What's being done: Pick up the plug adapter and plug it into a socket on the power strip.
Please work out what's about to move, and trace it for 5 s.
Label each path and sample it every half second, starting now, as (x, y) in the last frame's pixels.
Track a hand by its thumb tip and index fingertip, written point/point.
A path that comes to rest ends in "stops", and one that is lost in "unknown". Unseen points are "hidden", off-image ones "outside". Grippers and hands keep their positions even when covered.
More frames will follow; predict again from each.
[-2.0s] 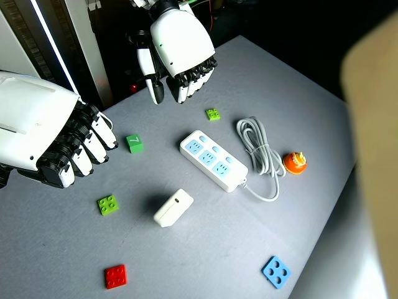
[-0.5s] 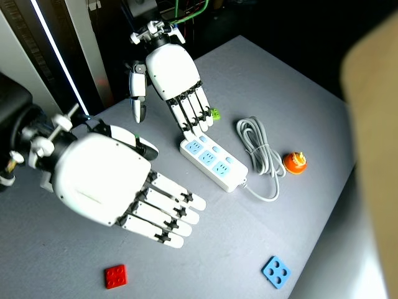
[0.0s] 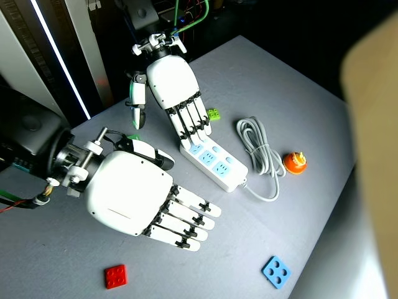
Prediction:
white plug adapter: hidden hidden (173, 207) (173, 207) (173, 207) (173, 207) (172, 207) (166, 203) (162, 201) hidden hidden
left robot hand: (173, 164)/(220, 212) (178, 172)/(223, 221) (180, 177)/(224, 224) (177, 179)/(221, 222) (174, 184)/(219, 225) (174, 188)/(213, 220) (167, 197)/(191, 213) (161, 192)/(188, 212) (172, 182)/(199, 202) (207, 163)/(233, 177) (219, 156)/(245, 164)

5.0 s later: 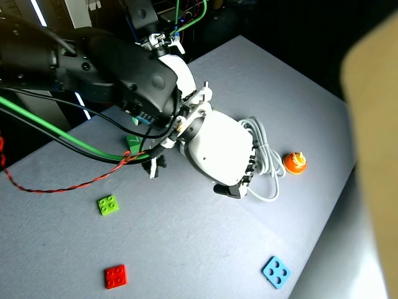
left robot hand: (219, 156)/(245, 164) (225, 158)/(250, 167) (223, 156)/(249, 164) (222, 157)/(247, 165) (221, 156)/(246, 164) (221, 155)/(246, 163) (222, 155)/(247, 162) (221, 155)/(246, 163) (220, 156)/(246, 164) (219, 155)/(251, 164) (211, 150)/(252, 162)
right robot hand: (136, 125)/(187, 145) (137, 125)/(187, 145) (136, 125)/(187, 145) (137, 124)/(187, 145) (137, 124)/(187, 145) (138, 124)/(187, 145) (138, 124)/(187, 144) (138, 123)/(187, 144) (138, 122)/(187, 144) (139, 122)/(189, 143) (144, 121)/(195, 142)

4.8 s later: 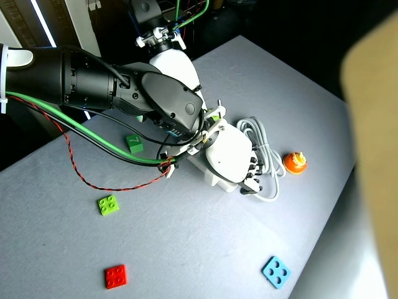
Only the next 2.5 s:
left robot hand: (217, 151)/(258, 162) (203, 148)/(244, 161) (189, 145)/(230, 161) (160, 122)/(197, 151) (143, 114)/(172, 148) (140, 125)/(160, 153)
right robot hand: (141, 121)/(192, 142) (149, 121)/(200, 143) (157, 120)/(208, 144) (173, 117)/(211, 130) (189, 114)/(215, 117) (202, 112)/(220, 109)

